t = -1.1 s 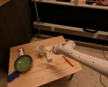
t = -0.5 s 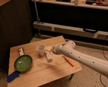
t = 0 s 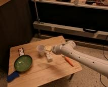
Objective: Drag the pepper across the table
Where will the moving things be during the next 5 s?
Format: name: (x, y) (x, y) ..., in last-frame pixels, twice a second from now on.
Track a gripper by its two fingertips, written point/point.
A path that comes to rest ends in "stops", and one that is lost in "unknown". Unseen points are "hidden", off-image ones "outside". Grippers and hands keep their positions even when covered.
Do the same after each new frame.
robot's right gripper: (54, 53)/(44, 49) (54, 53)/(44, 49) (55, 52)/(45, 49) (65, 48)/(55, 46) (70, 47)/(60, 46) (68, 54)/(57, 54) (70, 55)/(59, 56) (72, 56)/(63, 58) (71, 57)/(62, 60) (69, 58)/(63, 60) (66, 59)/(65, 59)

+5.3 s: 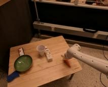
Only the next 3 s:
orange pepper: (67, 62) (66, 59) (64, 55) (61, 52) (61, 50) (60, 49) (59, 47)
robot's right gripper: (65, 58)/(64, 59) (65, 56)/(64, 56) (62, 52)/(61, 52) (60, 50)/(59, 50) (60, 48)/(59, 48) (58, 46)/(57, 46) (58, 44)/(57, 44)

